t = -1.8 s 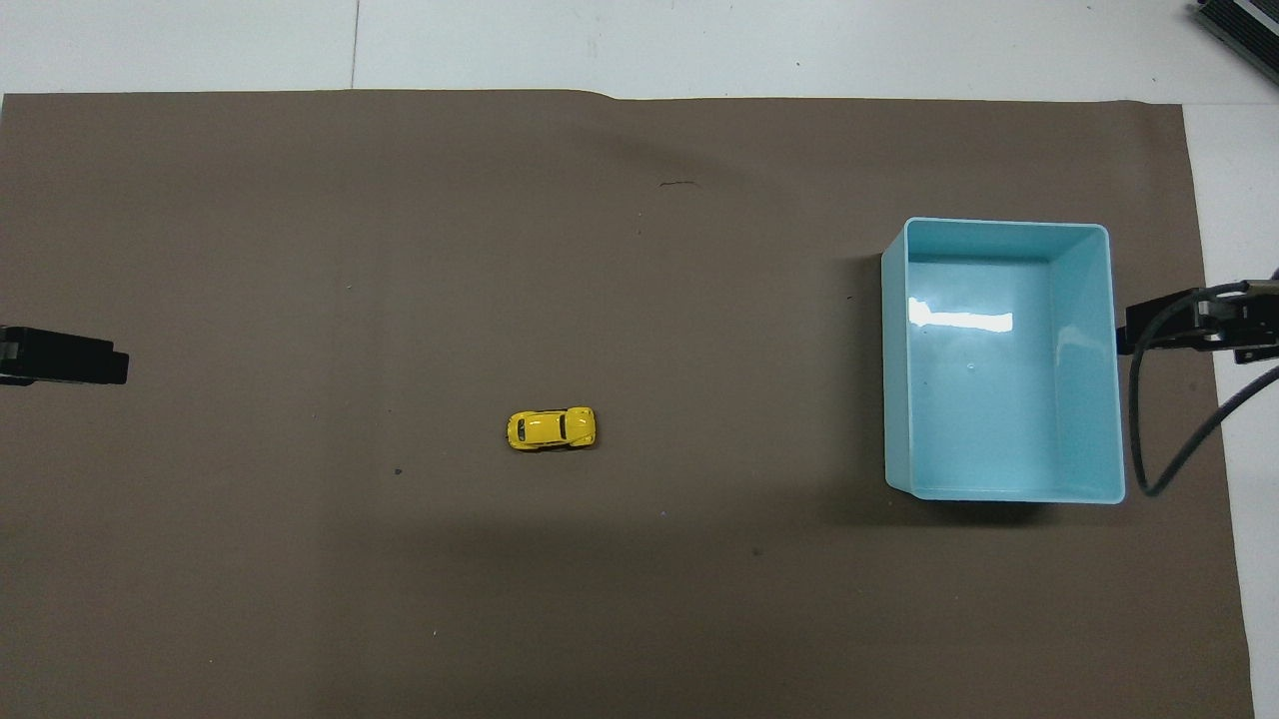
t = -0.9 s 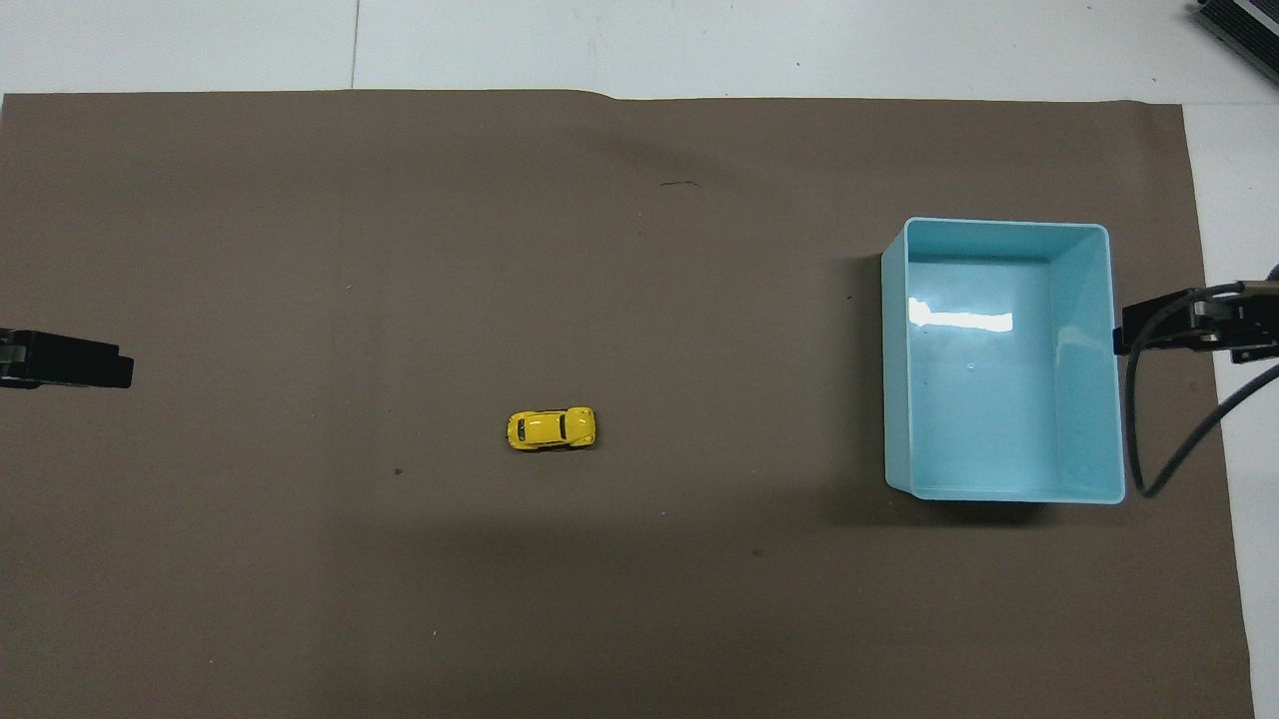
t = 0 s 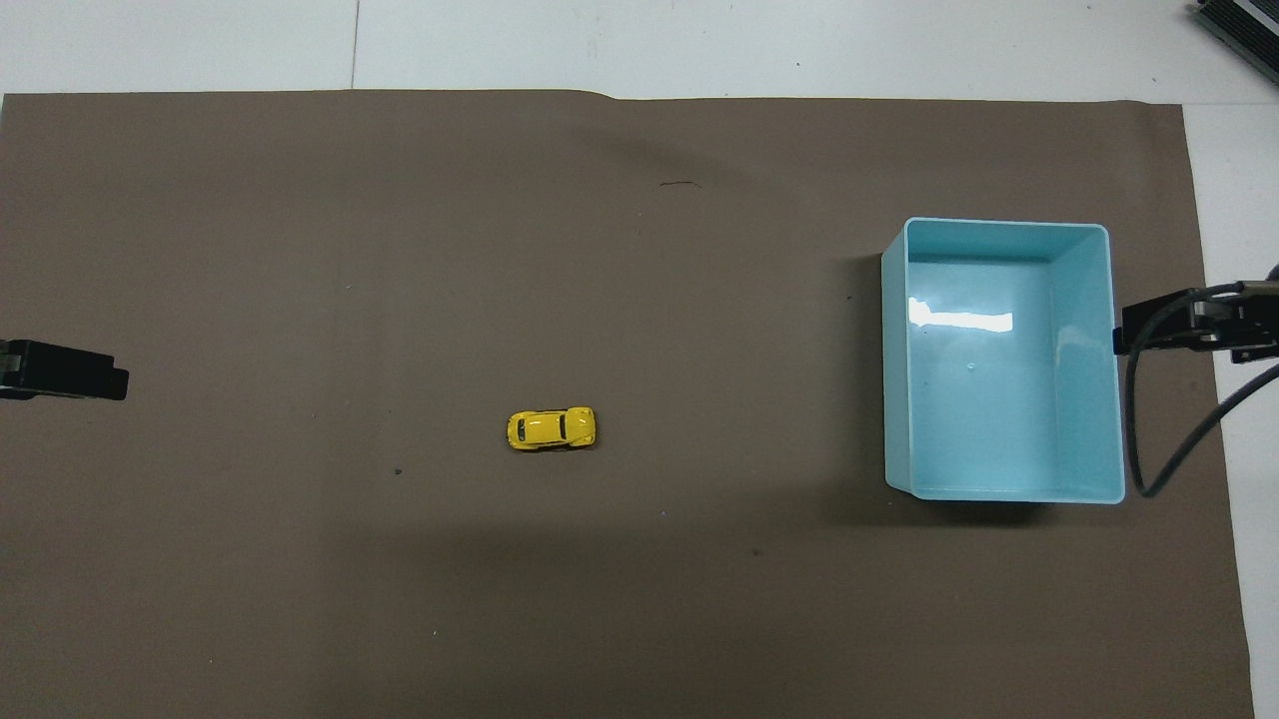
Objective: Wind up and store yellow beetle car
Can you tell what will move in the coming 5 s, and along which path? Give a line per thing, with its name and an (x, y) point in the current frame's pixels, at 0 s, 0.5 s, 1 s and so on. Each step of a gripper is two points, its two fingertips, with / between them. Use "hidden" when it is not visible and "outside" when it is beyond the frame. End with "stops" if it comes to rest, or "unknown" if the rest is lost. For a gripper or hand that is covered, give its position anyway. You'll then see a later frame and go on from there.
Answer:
robot's left gripper: (111, 382)/outside (111, 368)/outside (148, 357)/(37, 416) (239, 334)/(166, 424) (325, 320)/(302, 420) (443, 325)/(454, 414) (530, 381)/(548, 454) (530, 390)/(553, 458) (535, 390)/(557, 456) (551, 409)/(559, 440) (550, 408)/(555, 439)

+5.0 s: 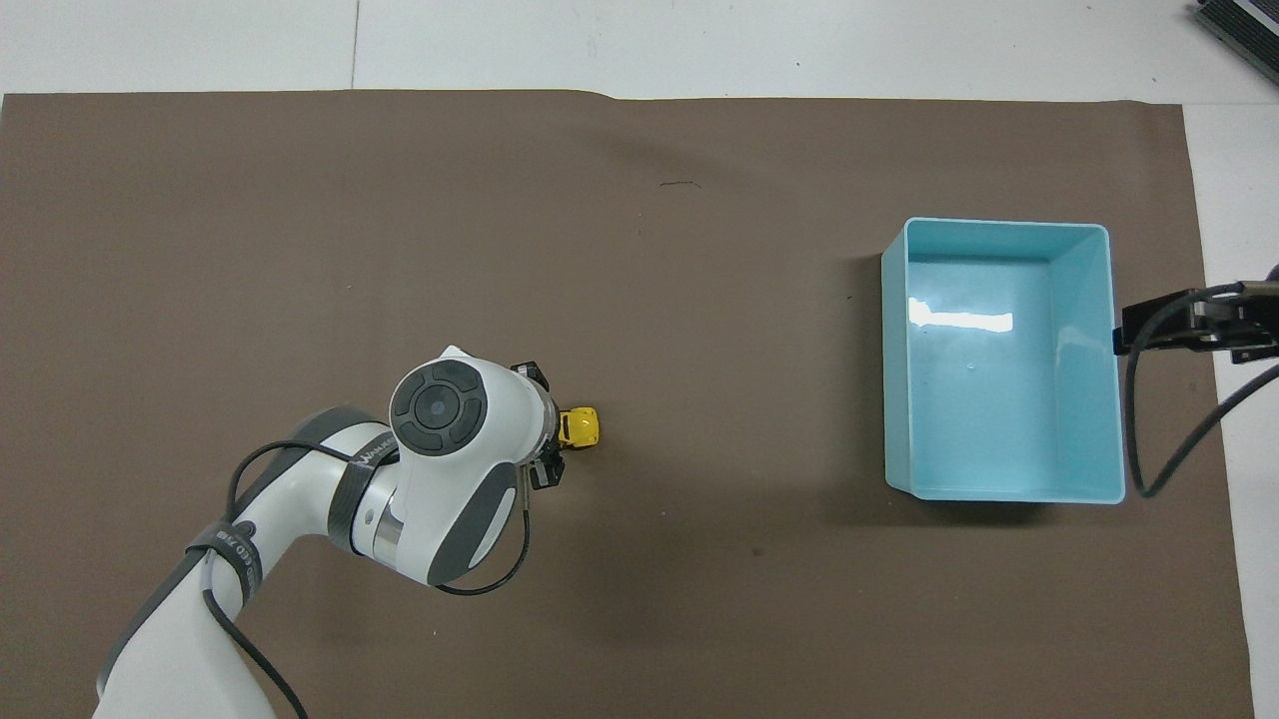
yellow beetle toy car: (556, 427) (535, 425) (485, 425) (452, 425) (536, 416) (680, 399) (829, 373) stops
robot's left gripper: (550, 409)/(555, 439) (508, 406)/(514, 436) (445, 406)/(451, 437) (434, 406)/(440, 437) (425, 368)/(440, 437) (420, 352)/(436, 421) (408, 311)/(427, 384) (363, 245)/(381, 327) (328, 226)/(316, 317) (320, 255)/(262, 329) (290, 297)/(202, 328)
robot's right gripper: (1234, 350)/(1123, 342) (1234, 350)/(1123, 342) (1234, 350)/(1123, 342) (1234, 350)/(1123, 342) (1234, 350)/(1123, 342) (1234, 350)/(1123, 342) (1234, 350)/(1123, 342) (1234, 350)/(1123, 342) (1234, 350)/(1123, 342) (1230, 350)/(1120, 344) (1157, 356)/(1049, 335)

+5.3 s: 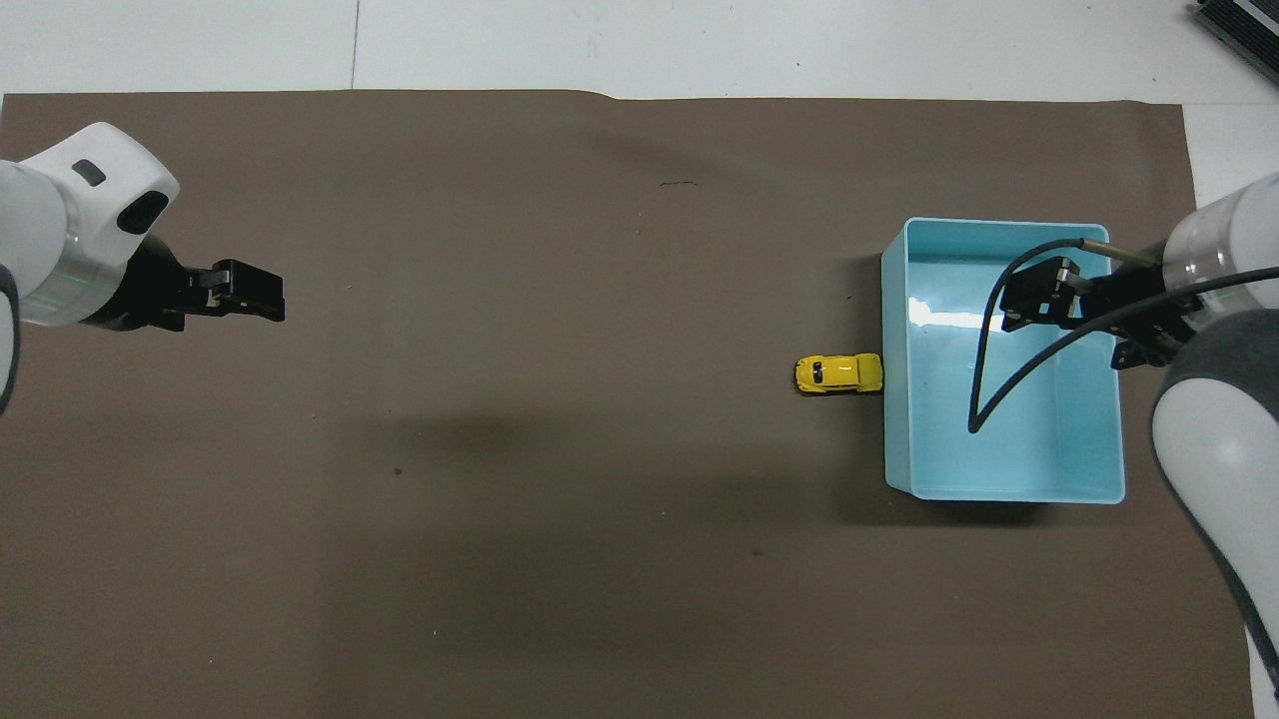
robot's left gripper: (267, 311)/(171, 319) (204, 338)/(94, 333) (147, 358)/(22, 348) (156, 370)/(31, 357) stops
robot's right gripper: (1104, 355)/(1004, 318) (1041, 353)/(952, 299) (966, 356)/(899, 284) (919, 359)/(873, 278) (891, 362)/(861, 281) (873, 371)/(853, 295) (847, 396)/(835, 325) (836, 403)/(824, 337) (831, 390)/(828, 353) (818, 387)/(813, 349) (813, 367)/(807, 326)

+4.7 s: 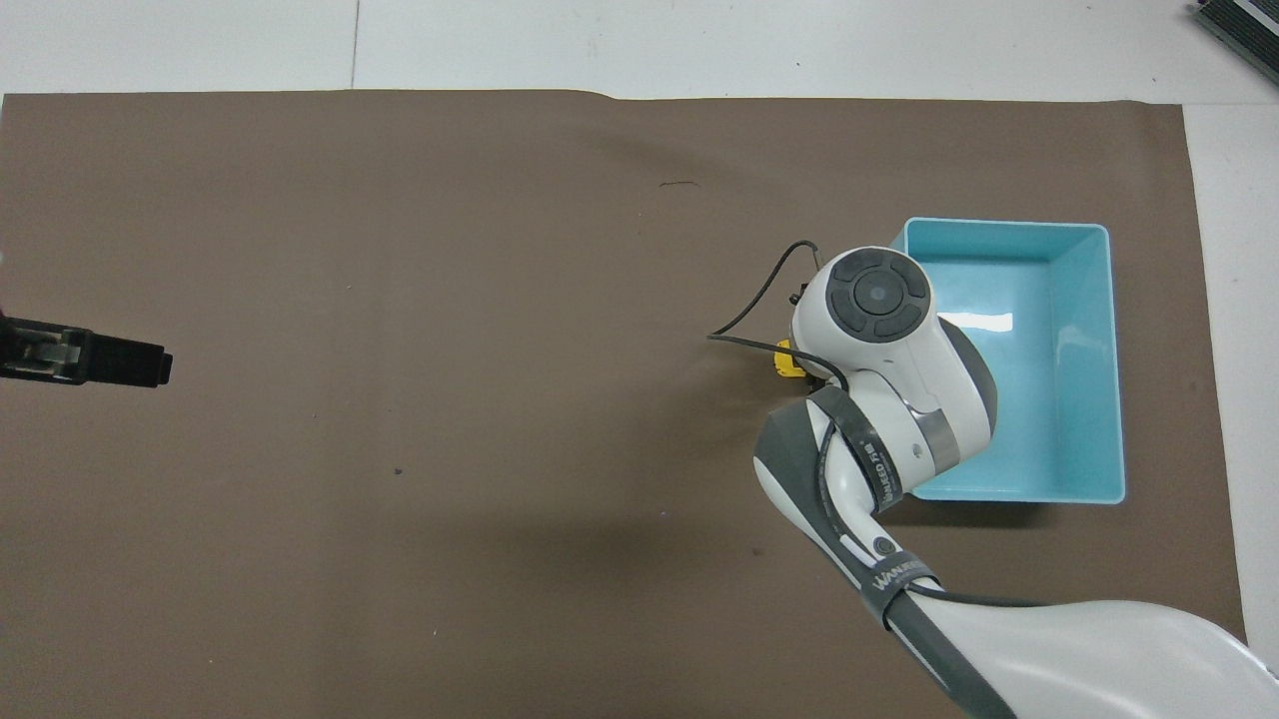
yellow beetle toy car: (819, 359) (827, 349) (850, 348) (926, 334) (981, 324) (1019, 332) (1026, 346) (1006, 361) (991, 376) (986, 389) (985, 393)
robot's right gripper: (812, 378)/(807, 339) (822, 368)/(815, 326) (872, 365)/(855, 322) (960, 344)/(935, 305) (1001, 337)/(969, 303) (1044, 347)/(1003, 324) (1031, 364)/(988, 354) (1017, 375)/(977, 373) (1001, 392)/(963, 390) (1004, 400)/(957, 400) (1048, 380)/(975, 381)

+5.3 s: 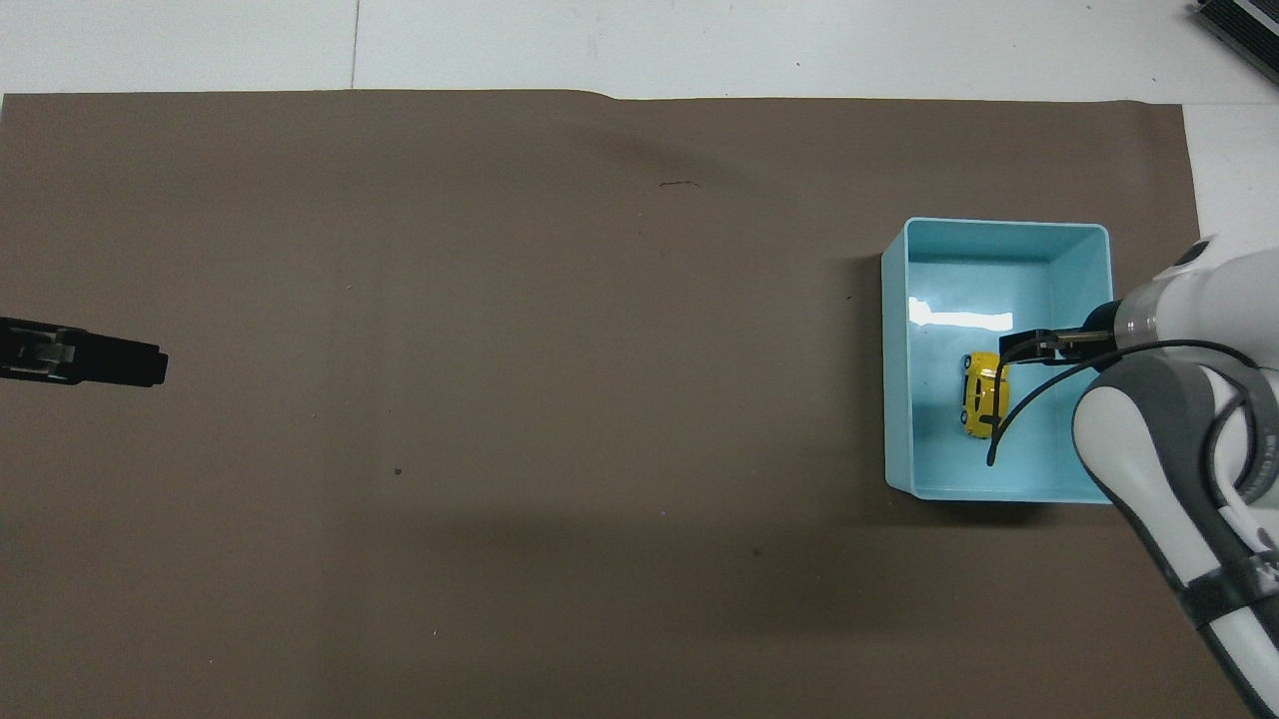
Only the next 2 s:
robot's right gripper: (1082, 355)/(1004, 355) (1167, 338)/(1074, 334) (1213, 346)/(1109, 338) (1249, 348)/(1139, 338) (1250, 339)/(1140, 329)

